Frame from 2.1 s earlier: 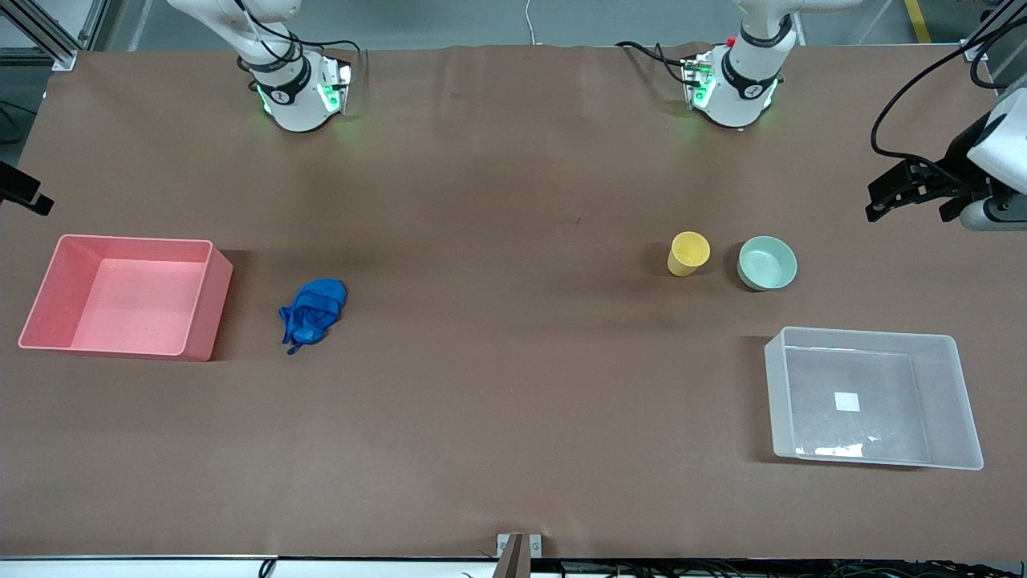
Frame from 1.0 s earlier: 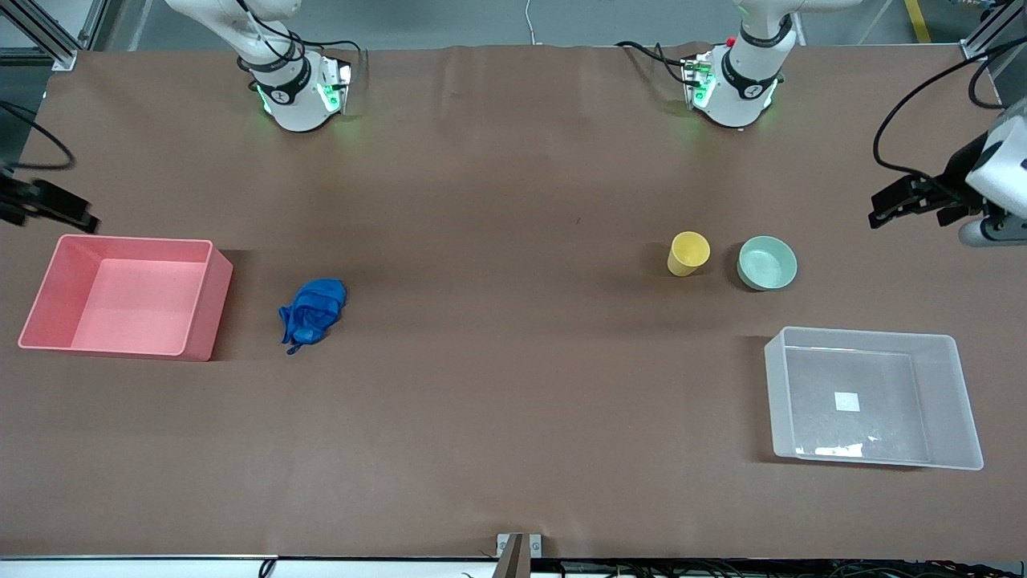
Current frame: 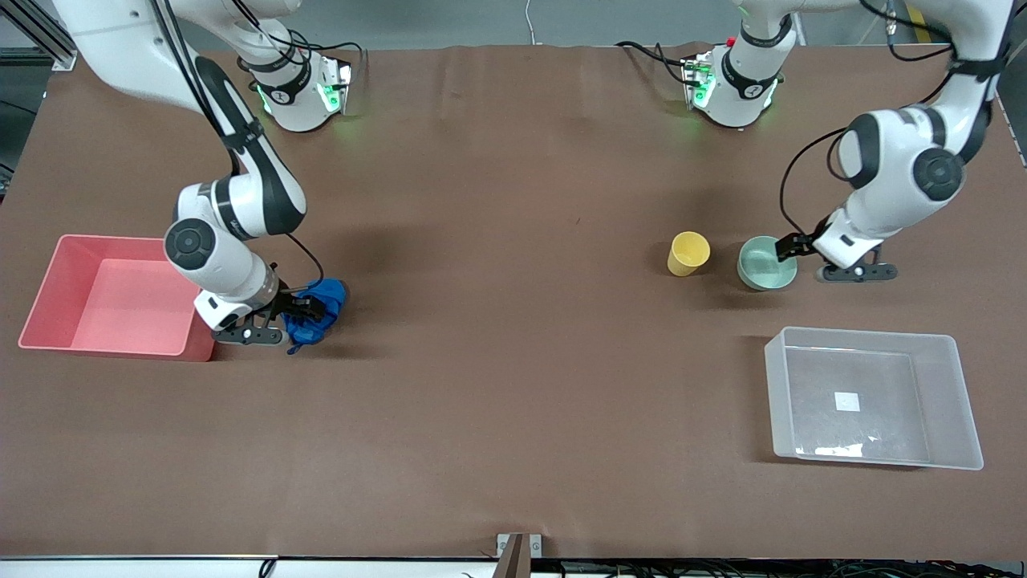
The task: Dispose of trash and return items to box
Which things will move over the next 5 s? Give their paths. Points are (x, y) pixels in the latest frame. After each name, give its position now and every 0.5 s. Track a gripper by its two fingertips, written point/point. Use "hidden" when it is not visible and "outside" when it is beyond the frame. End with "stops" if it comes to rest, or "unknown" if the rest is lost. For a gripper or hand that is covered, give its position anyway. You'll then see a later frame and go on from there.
crumpled blue cloth: (315, 311) (315, 311) (297, 307) (196, 284) (113, 265) (142, 281) (164, 295) (172, 302) stops
mint green bowl: (767, 263) (767, 263) (774, 268) (811, 294) (843, 322) (835, 366) (829, 393) (826, 401) stops
robot's left gripper: (780, 258)/(821, 258) (773, 262)/(805, 263) (783, 265)/(791, 265) (816, 258)/(818, 258) (874, 335)/(876, 335) (866, 385)/(868, 385) (853, 393)/(855, 393) (861, 404)/(883, 403) (881, 318)/(939, 318) (803, 230)/(855, 229) (720, 236)/(764, 240)
robot's right gripper: (276, 316)/(318, 318) (289, 316)/(328, 317) (304, 319)/(317, 320) (259, 310)/(268, 311) (84, 269)/(94, 269) (114, 293)/(123, 293) (156, 300)/(167, 300) (134, 298)/(172, 298) (33, 247)/(90, 253) outside/(43, 192) outside/(34, 197)

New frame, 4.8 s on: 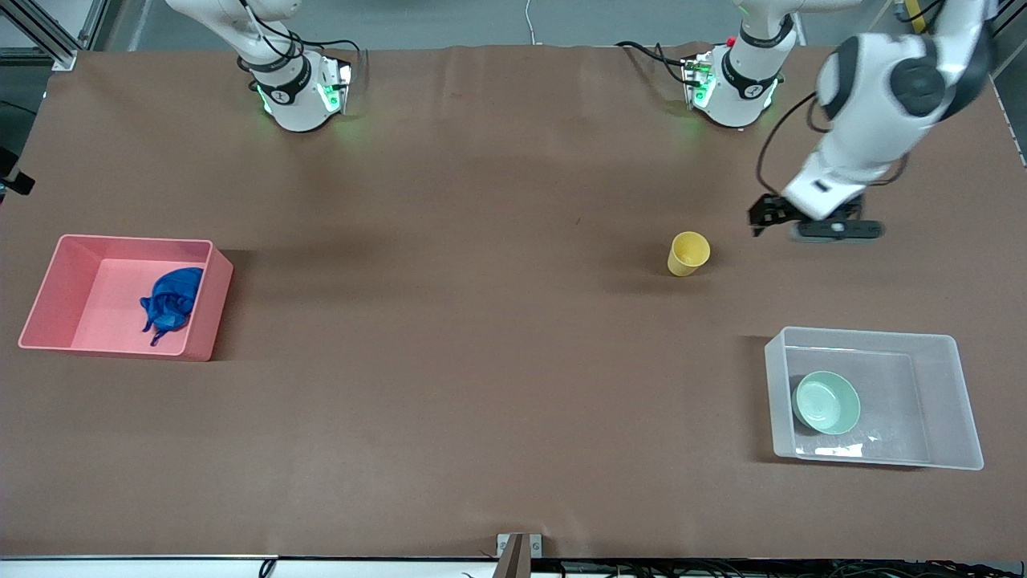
yellow cup: (688, 254) (688, 254) (687, 254) (718, 260) (813, 331) (843, 394) (833, 398) stops
robot's left gripper: (757, 233)/(804, 234) (694, 247)/(733, 253) (687, 256)/(699, 258) (715, 260)/(717, 260) (839, 337)/(841, 337) (853, 402)/(855, 402) (846, 402)/(862, 403) (864, 389)/(919, 392) (907, 269)/(970, 270) (943, 217)/(1016, 219) (931, 206)/(1003, 208)

